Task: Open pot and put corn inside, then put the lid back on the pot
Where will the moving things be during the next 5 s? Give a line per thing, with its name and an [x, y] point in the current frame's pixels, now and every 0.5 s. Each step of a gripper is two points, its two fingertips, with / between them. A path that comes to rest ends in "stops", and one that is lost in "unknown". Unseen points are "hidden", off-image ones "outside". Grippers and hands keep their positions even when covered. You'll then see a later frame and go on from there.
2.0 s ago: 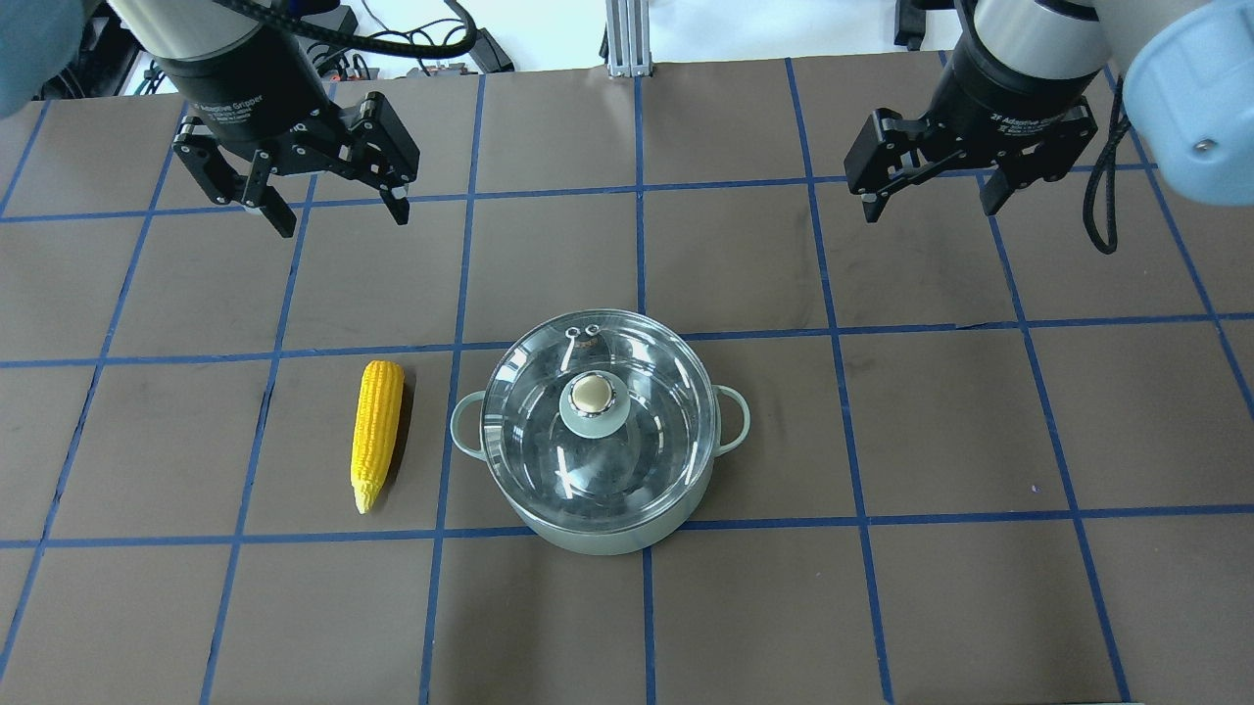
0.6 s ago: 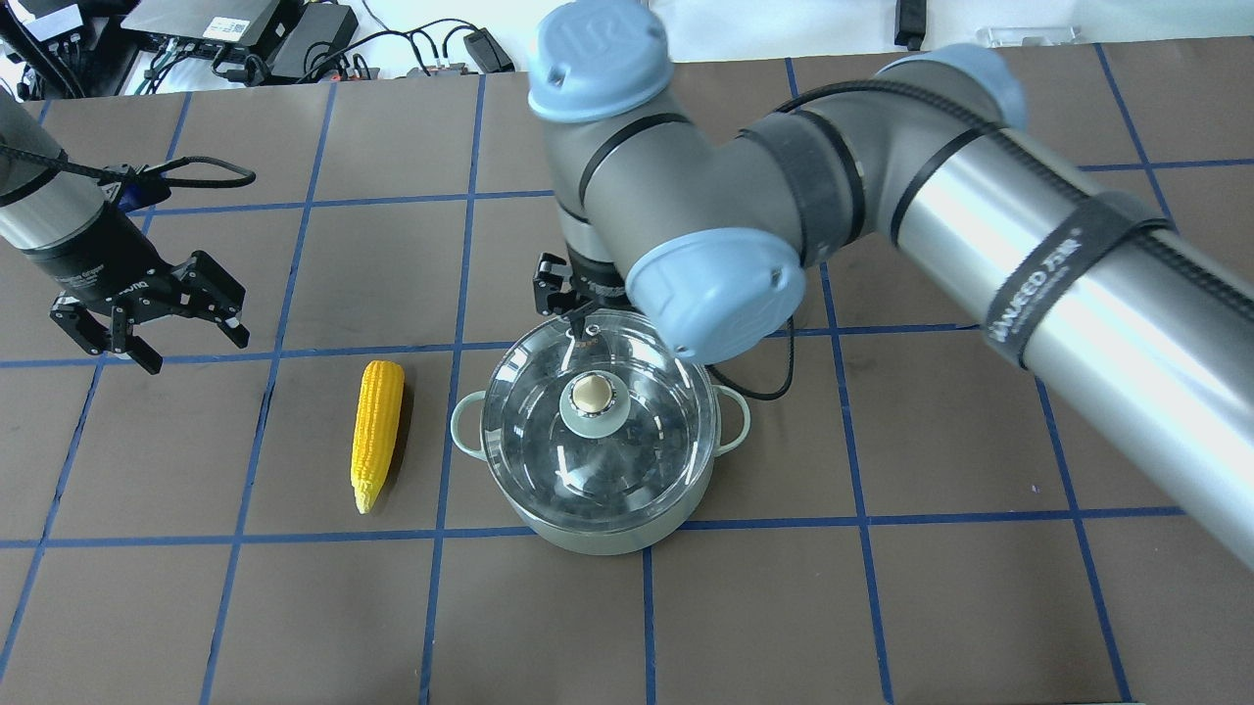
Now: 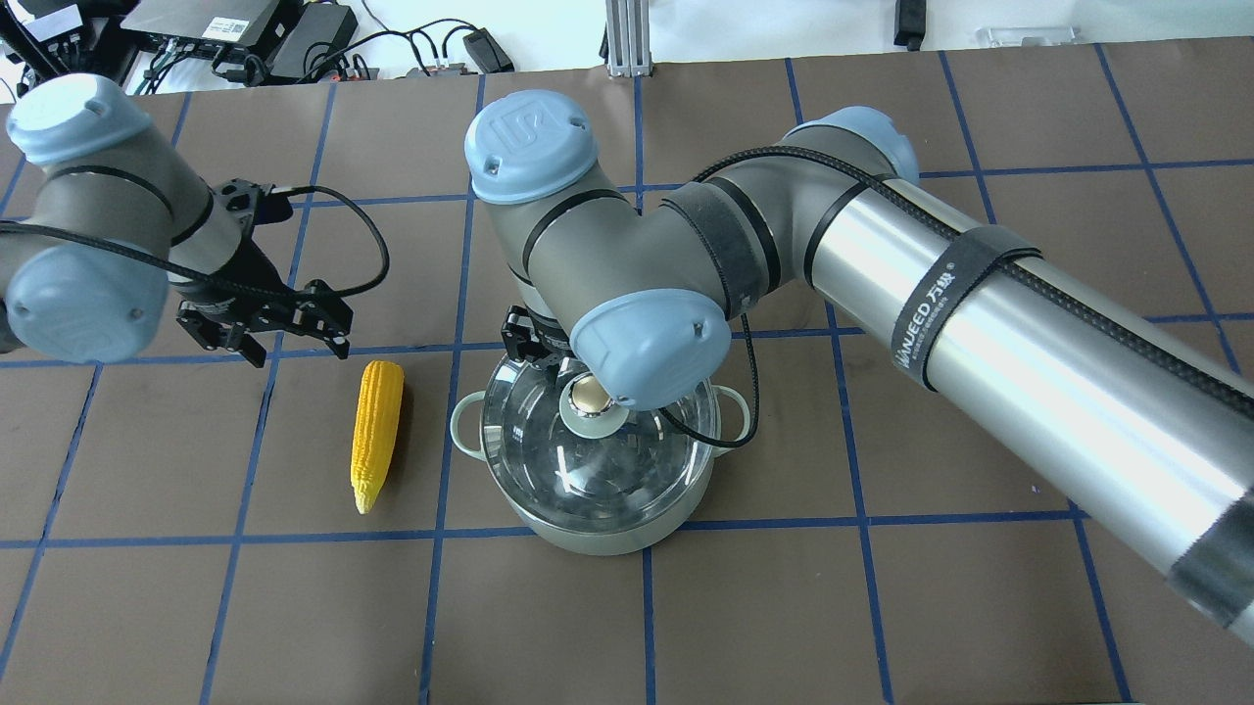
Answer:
glass pot lid with knob: [598, 421] [598, 421] [597, 415] [629, 375] [735, 316] [833, 300] [877, 301] [886, 312] [895, 324] stops
yellow corn cob: [376, 433] [376, 433] [376, 433] [376, 433] [375, 433] [372, 433] [384, 409] [408, 370] [431, 331] [479, 355] [529, 387]
robot's left gripper: [267, 360]/[343, 351] [331, 382]/[398, 388] [324, 391]/[389, 391] [325, 402]/[391, 391] [332, 407]/[398, 396] [353, 427]/[397, 419] [357, 419]/[385, 413] [327, 363]/[352, 356] [412, 315]/[440, 308] [495, 346]/[524, 340] [539, 380]/[568, 375]
robot's right gripper: [560, 379]/[641, 393] [570, 390]/[621, 398] [572, 386]/[617, 393] [591, 334]/[639, 340] [736, 262]/[791, 266] [842, 241]/[901, 243] [872, 270]/[933, 269] [875, 279]/[936, 277] stops

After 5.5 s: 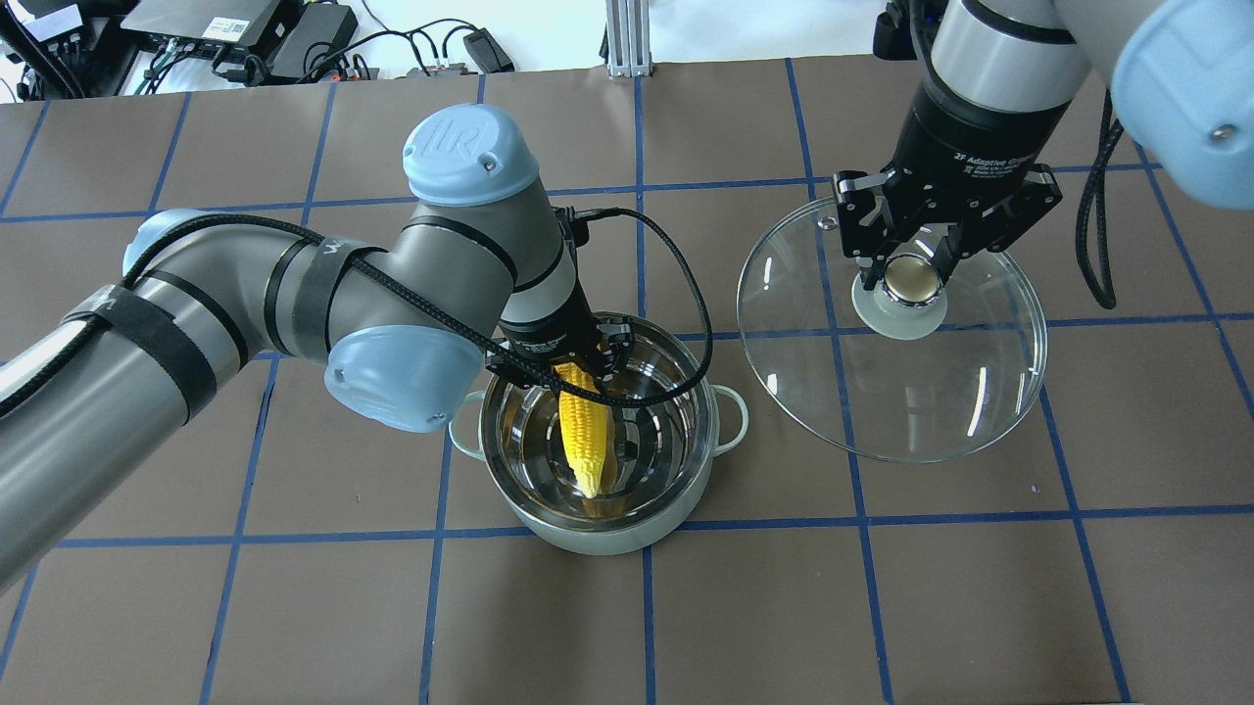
glass pot lid with knob: [891, 329] [887, 330] [882, 331] [782, 354] [611, 394] [574, 410] [587, 412] [593, 416] [597, 420] stops
yellow corn cob: [582, 419] [597, 422] [612, 425] [620, 426] stops
robot's left gripper: [567, 393]/[598, 388] [559, 372]/[639, 355] [551, 350]/[633, 334] [421, 274]/[507, 254] [272, 220]/[370, 196] [227, 194]/[334, 170] [224, 196]/[331, 173] [226, 199]/[333, 177] [234, 212]/[339, 192] stops
robot's right gripper: [871, 283]/[932, 281] [871, 282]/[933, 281] [868, 283]/[929, 282] [790, 298]/[849, 300] [583, 354]/[633, 356] [547, 367]/[592, 375] [563, 369]/[608, 378] [571, 379]/[616, 387] [577, 389]/[622, 395] stops

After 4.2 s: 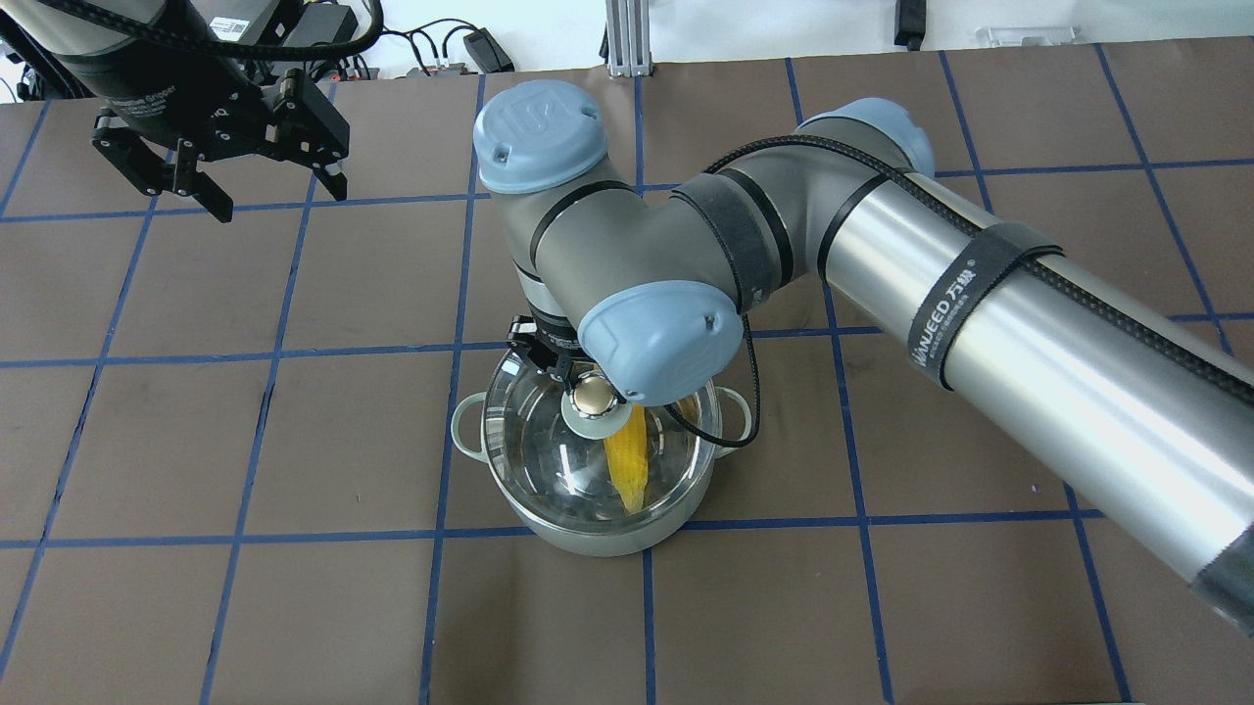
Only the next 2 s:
robot's right gripper: [579, 391]/[623, 398] [577, 394]/[622, 401] [577, 389]/[624, 396] [607, 329]/[703, 335] [810, 234]/[922, 231]

